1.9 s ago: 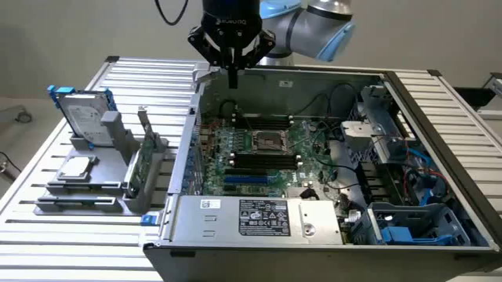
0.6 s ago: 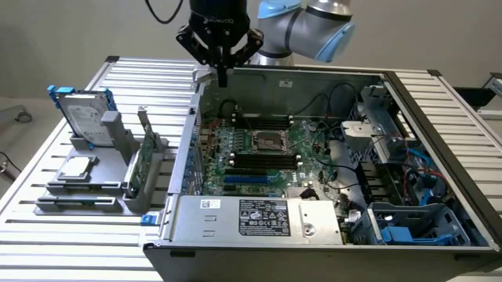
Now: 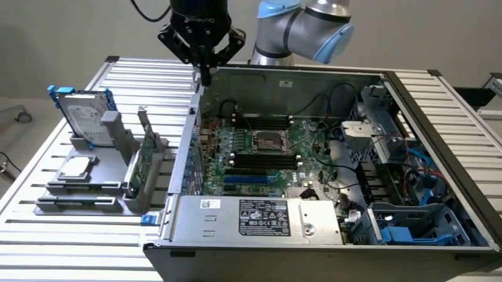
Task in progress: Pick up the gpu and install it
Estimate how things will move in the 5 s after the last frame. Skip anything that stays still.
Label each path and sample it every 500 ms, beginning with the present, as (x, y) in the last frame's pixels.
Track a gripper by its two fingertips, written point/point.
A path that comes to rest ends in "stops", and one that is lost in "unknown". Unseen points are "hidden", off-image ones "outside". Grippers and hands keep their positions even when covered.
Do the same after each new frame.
gripper: (206, 83)/(206, 83) (192, 82)/(192, 82) (179, 82)/(178, 82) (165, 81)/(165, 81) (153, 80)/(153, 80) (145, 80)/(144, 80) (140, 80)/(140, 80) (135, 81)/(134, 81) (126, 82)/(126, 82) (120, 84)/(120, 84) (121, 87)/(121, 87)

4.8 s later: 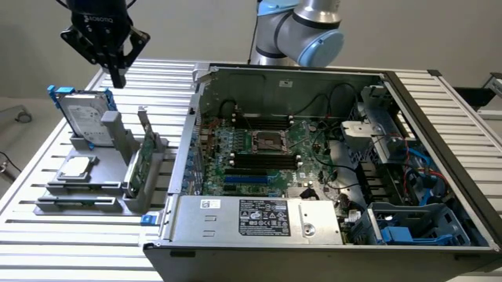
gripper: (120, 86)/(120, 86) (123, 87)/(123, 87) (124, 87)/(123, 87) (124, 87)/(123, 87) (124, 87)/(123, 87) (130, 89)/(118, 89) (131, 97)/(116, 96) (130, 107)/(114, 107) (129, 116)/(113, 116) (130, 121)/(114, 121) (131, 125)/(116, 125)

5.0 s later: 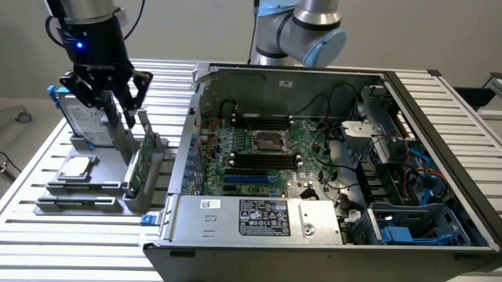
gripper: (131, 125)/(116, 125) (133, 129)/(118, 128) (135, 131)/(120, 131) (135, 136)/(121, 136) (136, 141)/(122, 140) (137, 142)/(123, 142) (138, 146)/(123, 146) (138, 150)/(124, 150) (139, 152)/(125, 153) (141, 155)/(127, 155) (142, 157)/(129, 157)

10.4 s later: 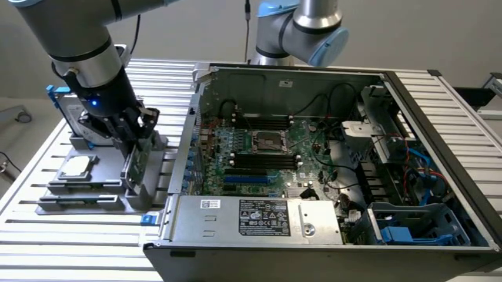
green graphics card: (138, 156) (137, 149) (136, 141) (135, 134) (134, 127) (139, 119) (149, 111) (159, 103) (171, 94) (184, 88) (199, 89)
gripper: (140, 147)/(132, 147) (138, 141)/(129, 141) (135, 133)/(126, 133) (132, 124)/(123, 124) (135, 115)/(125, 115) (143, 107)/(133, 107) (154, 99)/(144, 99) (165, 90)/(155, 90) (177, 81)/(167, 81) (190, 73)/(179, 73) (205, 72)/(194, 72)

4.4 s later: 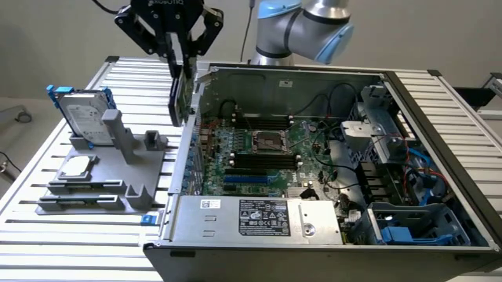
green graphics card: (181, 88) (196, 88) (210, 89) (224, 92) (237, 96) (247, 100) (254, 104) (261, 107) stops
gripper: (188, 74)/(177, 74) (202, 72)/(191, 72) (217, 74)/(206, 74) (232, 80)/(221, 80) (244, 84)/(234, 84) (251, 88)/(240, 88) (257, 91)/(247, 91) (263, 95)/(254, 95) stops

